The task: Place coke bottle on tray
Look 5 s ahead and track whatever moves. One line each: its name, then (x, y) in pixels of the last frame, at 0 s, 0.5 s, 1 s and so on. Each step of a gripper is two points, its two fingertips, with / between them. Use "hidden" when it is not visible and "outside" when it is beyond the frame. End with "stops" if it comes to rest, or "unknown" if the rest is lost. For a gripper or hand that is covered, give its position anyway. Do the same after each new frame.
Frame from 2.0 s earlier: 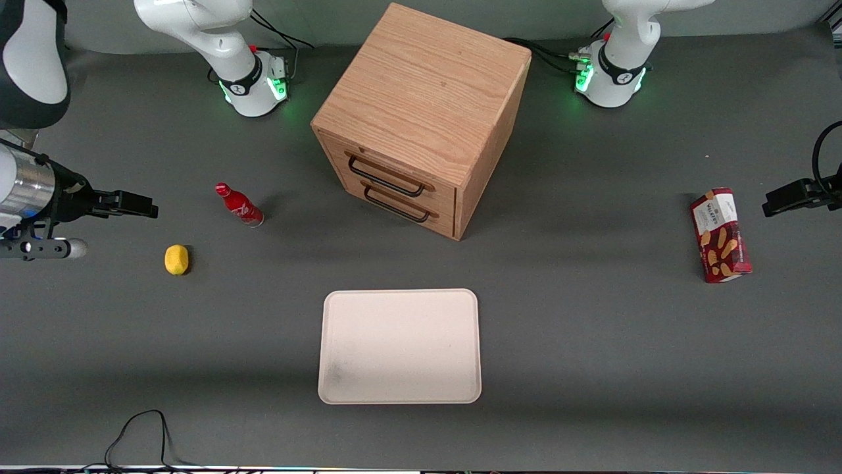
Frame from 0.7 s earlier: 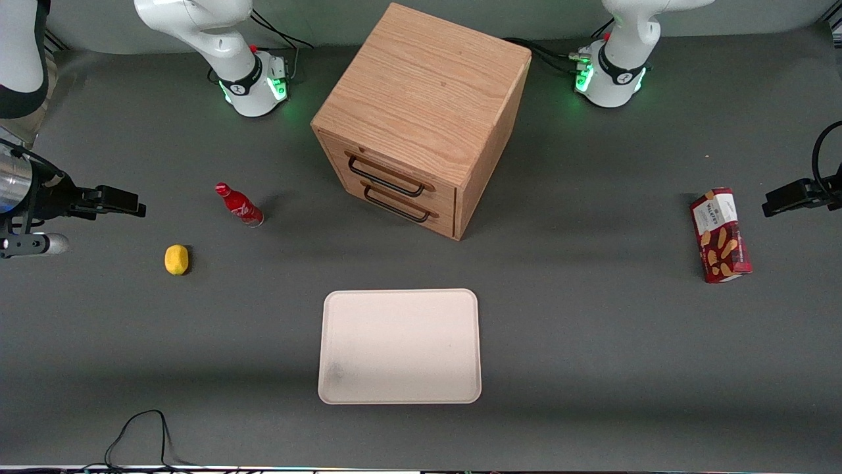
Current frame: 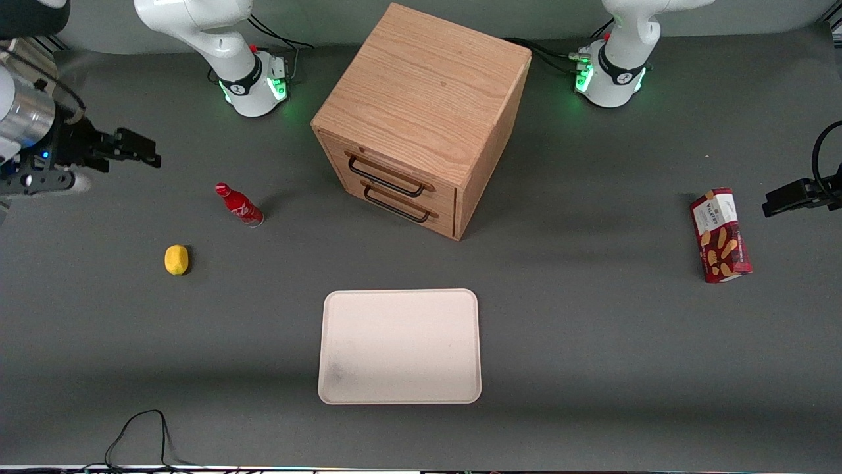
gripper: (111, 169)/(158, 164) (114, 136)/(164, 133) (122, 134)/(170, 130) (153, 152)/(196, 149) (180, 174)/(219, 170) (198, 193)/(235, 189) (208, 199)/(243, 194) (216, 199)/(240, 195) (229, 198)/(229, 198) (227, 198)/(230, 198) (212, 200)/(241, 195)

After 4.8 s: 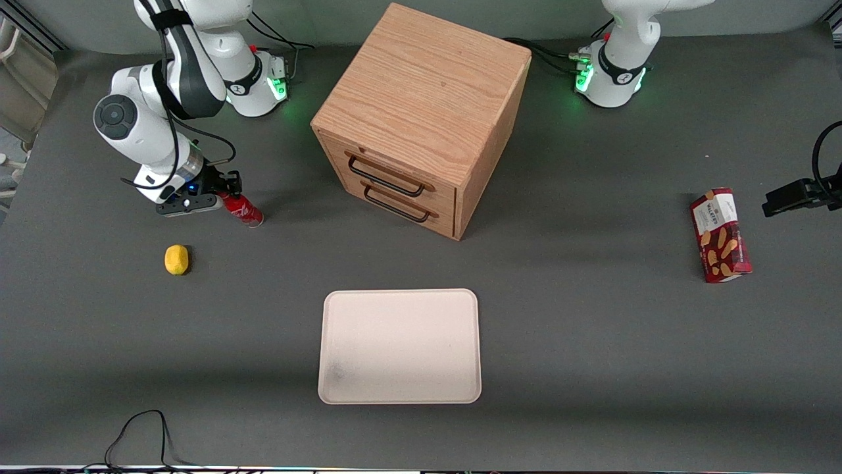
red coke bottle: (241, 204) (241, 204) (241, 204) (241, 204) (241, 204) (241, 204) (241, 204) (241, 204) (242, 205) (233, 202) (189, 194)
gripper: (220, 199)/(237, 196) (199, 197)/(235, 191) (134, 149)/(180, 141) (142, 157)/(186, 150) (179, 172)/(218, 164) (199, 188)/(235, 180) (209, 199)/(243, 191) (215, 198)/(242, 191) (224, 197)/(236, 194) (219, 194)/(231, 191) (161, 177)/(177, 174)

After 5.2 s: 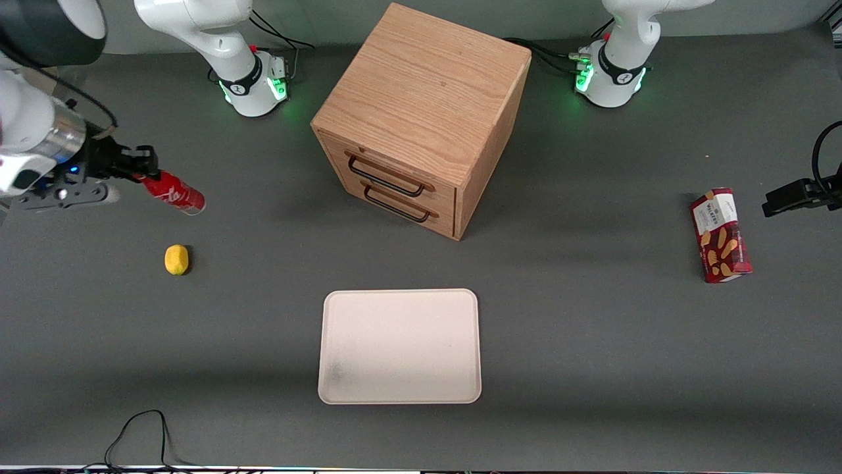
red coke bottle: (172, 191) (192, 246) (259, 310) (304, 347) (318, 363) (328, 374) (330, 377) stops
gripper: (143, 178)/(159, 176) (139, 233)/(157, 233) (250, 309)/(264, 313) (297, 345)/(309, 351) (308, 358)/(320, 364) (314, 358)/(326, 364) (311, 356)/(331, 366) (304, 351)/(337, 368) (304, 350)/(337, 368) (304, 348)/(338, 366) (282, 317)/(321, 331)

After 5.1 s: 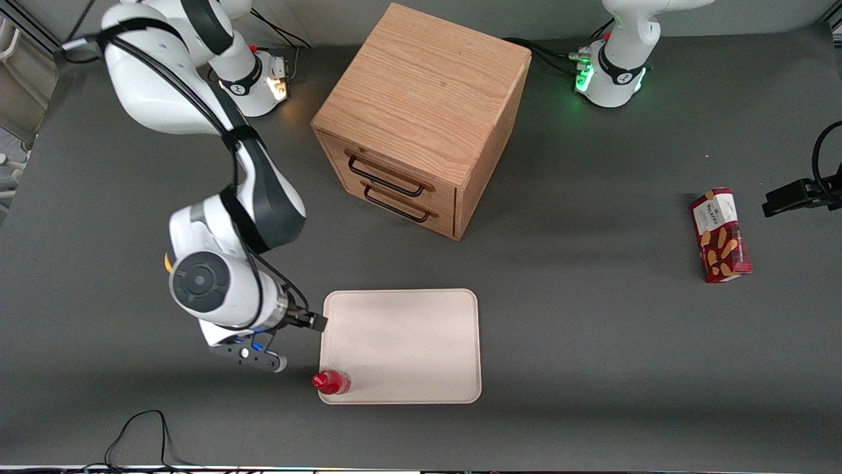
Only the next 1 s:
gripper: (277, 311)/(317, 323) (196, 247)/(240, 249) (147, 197)/(191, 193)

